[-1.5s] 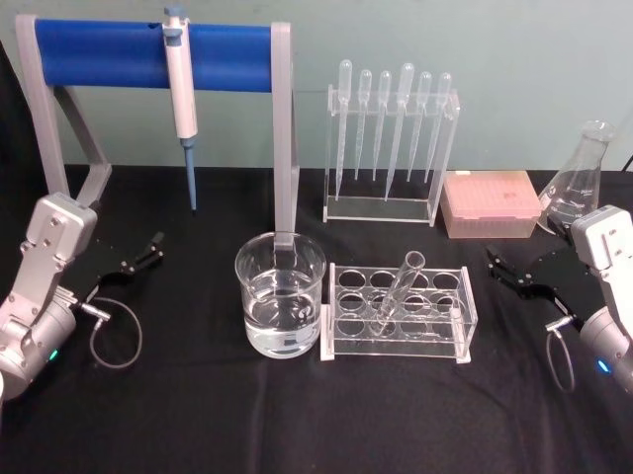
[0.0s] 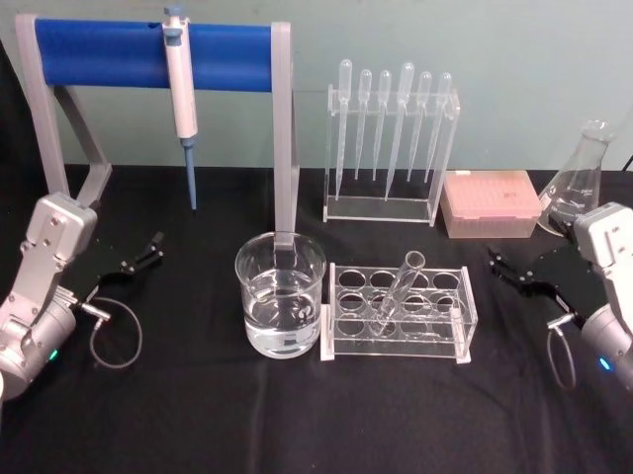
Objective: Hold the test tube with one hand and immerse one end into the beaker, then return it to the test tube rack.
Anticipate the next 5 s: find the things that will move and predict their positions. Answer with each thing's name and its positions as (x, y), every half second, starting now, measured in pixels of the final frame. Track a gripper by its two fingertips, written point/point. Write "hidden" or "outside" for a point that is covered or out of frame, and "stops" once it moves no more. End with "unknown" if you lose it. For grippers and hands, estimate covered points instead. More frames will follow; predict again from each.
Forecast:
clear glass test tube: (398, 292) (398, 292) (398, 292) (398, 292) (398, 292) (398, 292) (398, 292) (398, 292) (397, 293) (396, 292) (397, 275)
robot's right gripper: (493, 251)/(550, 222) (501, 244)/(557, 209) (479, 347)/(509, 287) (434, 351)/(457, 288) (403, 327)/(428, 268) (390, 309)/(416, 253) (377, 307)/(404, 252) (377, 304)/(404, 251) (382, 291)/(397, 262) (389, 283)/(395, 269) (390, 261)/(398, 247)

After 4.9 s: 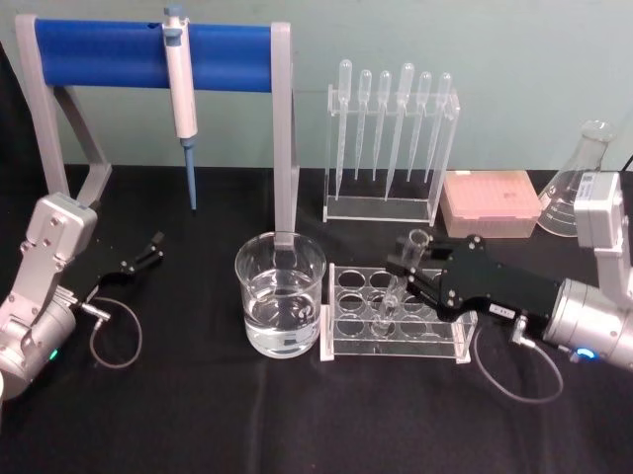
clear glass test tube: (400, 280) (386, 251) (373, 221) (360, 192) (347, 184) stops
robot's right gripper: (391, 266)/(398, 252) (388, 235)/(395, 220) (375, 194)/(383, 180) (348, 168)/(355, 153) (333, 159)/(341, 144) stops

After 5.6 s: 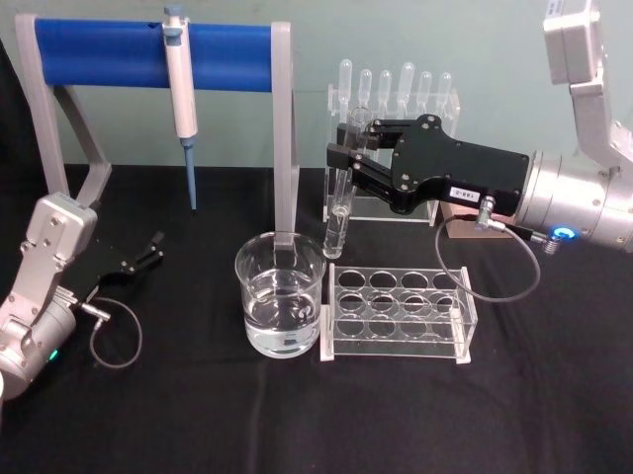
clear glass test tube: (346, 184) (346, 184) (346, 184) (341, 183) (313, 184) (286, 202) (290, 236) (292, 261) (291, 269) (291, 273) (292, 276)
robot's right gripper: (333, 159)/(341, 144) (333, 159)/(341, 144) (333, 159)/(341, 144) (333, 159)/(341, 144) (292, 156)/(300, 140) (268, 177)/(275, 162) (276, 214)/(283, 200) (277, 245)/(284, 231) (277, 249)/(284, 234) (277, 252)/(283, 238) (279, 257)/(285, 243)

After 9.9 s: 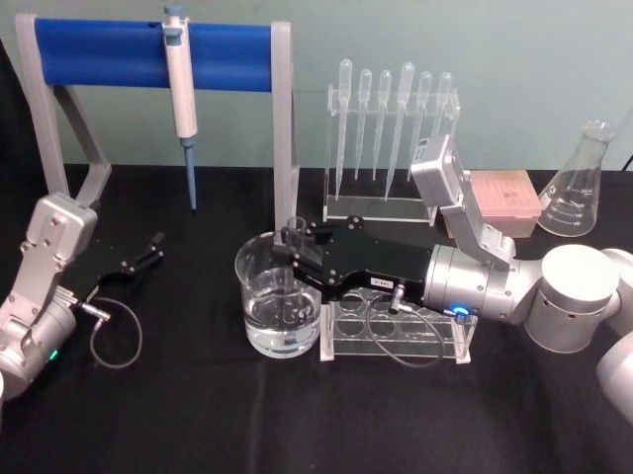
clear glass test tube: (292, 277) (292, 277) (292, 277) (292, 277) (292, 277) (292, 277) (292, 277) (292, 277) (292, 277) (292, 277) (304, 222)
robot's right gripper: (279, 257)/(285, 243) (279, 257)/(285, 243) (279, 257)/(285, 243) (279, 257)/(285, 243) (279, 257)/(285, 243) (279, 257)/(285, 243) (279, 257)/(285, 243) (279, 257)/(285, 243) (279, 257)/(285, 243) (279, 257)/(285, 243) (273, 222)/(280, 206)

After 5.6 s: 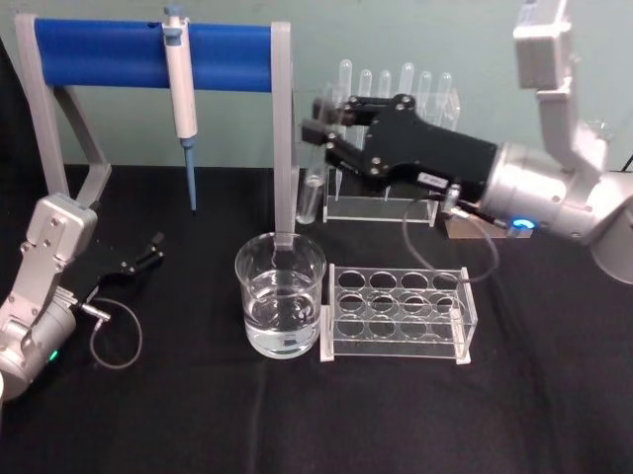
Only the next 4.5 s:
clear glass test tube: (319, 155) (393, 194) (408, 234) (405, 255) (403, 258) (399, 268) (396, 277) (395, 281) (393, 291) (391, 293)
robot's right gripper: (307, 134)/(316, 118) (388, 166)/(396, 150) (404, 223)/(412, 208) (396, 238)/(403, 222) (392, 241)/(400, 226) (388, 252)/(396, 238) (384, 263)/(392, 249) (382, 265)/(391, 250) (376, 270)/(399, 229) (410, 213)/(453, 161)

